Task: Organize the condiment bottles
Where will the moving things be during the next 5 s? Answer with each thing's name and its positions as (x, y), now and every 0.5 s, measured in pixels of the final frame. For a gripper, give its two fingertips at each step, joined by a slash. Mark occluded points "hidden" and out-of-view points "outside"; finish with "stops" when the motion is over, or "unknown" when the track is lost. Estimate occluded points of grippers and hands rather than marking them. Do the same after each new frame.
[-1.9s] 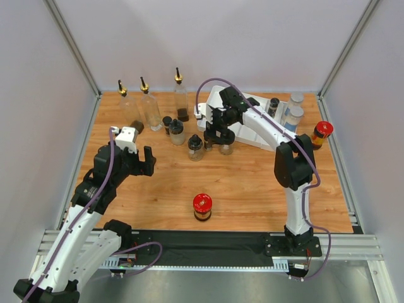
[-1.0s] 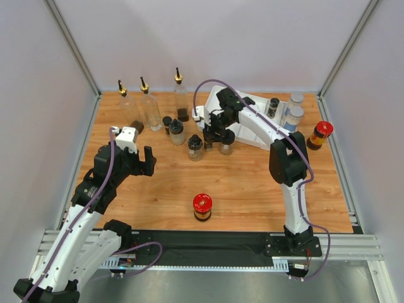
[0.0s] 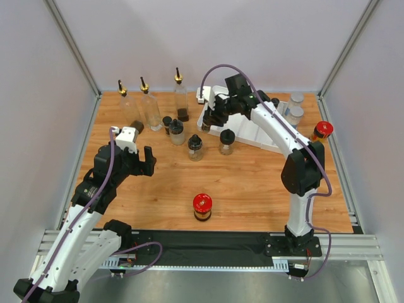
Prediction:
small black-capped spice jar: (207, 123) (240, 111) (263, 107) (271, 112) (272, 117) stops
robot's right gripper: (208, 123)/(210, 114) (239, 103)/(244, 95) (266, 102)/(273, 96) (271, 110)/(278, 106) (271, 114)/(277, 110) (268, 115)/(280, 108) (268, 110)/(282, 100) (268, 112)/(285, 99) (271, 141)/(290, 128) (289, 147)/(312, 142) (308, 147)/(330, 147)

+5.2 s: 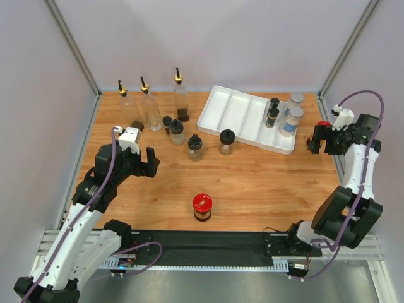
robot's left gripper: (137, 156)/(159, 161) (147, 149)/(168, 148) (148, 142)/(169, 136) (152, 126)/(172, 119) (154, 121)/(173, 114) (157, 119)/(173, 112) (159, 117)/(173, 110) (158, 119)/(172, 111) (160, 120)/(175, 112) stops
robot's right gripper: (309, 147)/(330, 147) (295, 149)/(315, 146) (273, 161)/(291, 155) stops

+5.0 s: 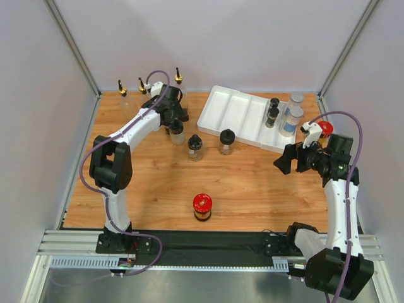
small dark spice jar: (168, 125) (168, 125) (168, 125) (168, 125) (168, 125) (168, 125) (169, 119) (170, 112) (172, 105) (184, 110) (213, 128)
robot's left gripper: (159, 122)/(176, 114) (158, 122)/(176, 114) (157, 121)/(173, 113) (159, 123)/(173, 116) (162, 122)/(172, 117) (163, 121)/(171, 117) (162, 116)/(171, 111) (162, 110)/(171, 106) (165, 99)/(175, 96) (176, 103)/(186, 101) (206, 120)/(215, 120)
robot's right gripper: (274, 162)/(293, 156) (274, 162)/(293, 156) (274, 162)/(293, 156) (274, 162)/(293, 156) (274, 162)/(293, 156) (274, 162)/(293, 156) (274, 162)/(293, 156) (274, 162)/(293, 156) (274, 163)/(292, 155) (264, 170)/(275, 150) (233, 152)/(238, 125)

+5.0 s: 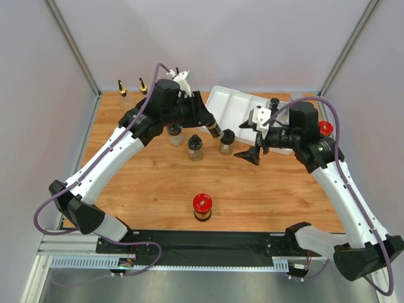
small dark spice jar: (213, 128) (218, 131) (222, 132) (235, 142) (258, 135) (266, 127) (267, 125) (267, 126) (266, 130) stops
robot's left gripper: (204, 119)/(213, 118) (214, 126)/(224, 126) (217, 129)/(227, 128) (206, 123)/(224, 123) (161, 125)/(184, 129) (121, 145)/(147, 148) (116, 151)/(142, 153) (114, 152)/(141, 153) stops
robot's right gripper: (234, 153)/(240, 127) (220, 150)/(228, 127) (218, 139)/(222, 130) (224, 147)/(227, 138) (252, 138)/(259, 131) (260, 123)/(268, 119) (261, 122)/(269, 119) (262, 123)/(269, 120) (261, 125)/(268, 123) (260, 127)/(268, 124) (258, 129)/(271, 124)

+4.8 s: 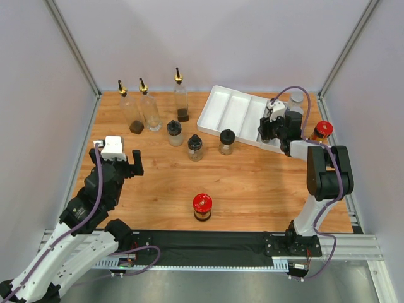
glass shaker with black lid: (227, 142) (227, 142) (227, 142) (227, 142) (227, 142) (227, 142) (227, 141) (228, 138) (230, 134) (241, 125) (252, 117)
robot's left gripper: (113, 152)/(139, 153) (114, 152)/(141, 153) (125, 152)/(150, 157) (136, 156)/(159, 163) stops
robot's right gripper: (259, 128)/(269, 124) (258, 124)/(273, 115) (252, 132)/(264, 116) (243, 144)/(252, 126) (232, 155)/(236, 135) (228, 148)/(231, 129) (223, 146)/(227, 129) (224, 141)/(227, 130) (227, 132)/(232, 121) (236, 122)/(244, 113) (247, 114)/(257, 106)

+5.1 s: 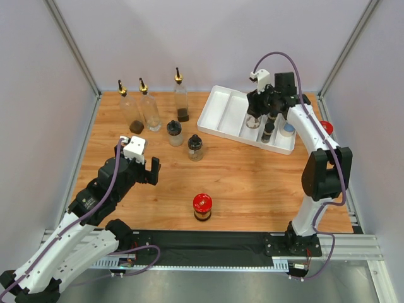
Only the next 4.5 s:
glass shaker with black lid: (254, 116) (260, 109) (261, 106) (259, 102) stops
robot's left gripper: (137, 156)/(160, 165) (138, 157)/(161, 165) (138, 157)/(161, 165) (139, 157)/(162, 165) (140, 157)/(162, 166) (139, 157)/(162, 165) (139, 157)/(162, 165) (149, 154)/(170, 164) (175, 154)/(195, 161) (184, 142)/(205, 146)
robot's right gripper: (250, 111)/(260, 104) (256, 104)/(267, 98) (257, 101)/(268, 96) (255, 97)/(266, 93) (255, 99)/(266, 95) (253, 100)/(270, 93) (253, 88)/(272, 77) (246, 139)/(260, 125) (247, 169)/(260, 154) (253, 163)/(267, 148)

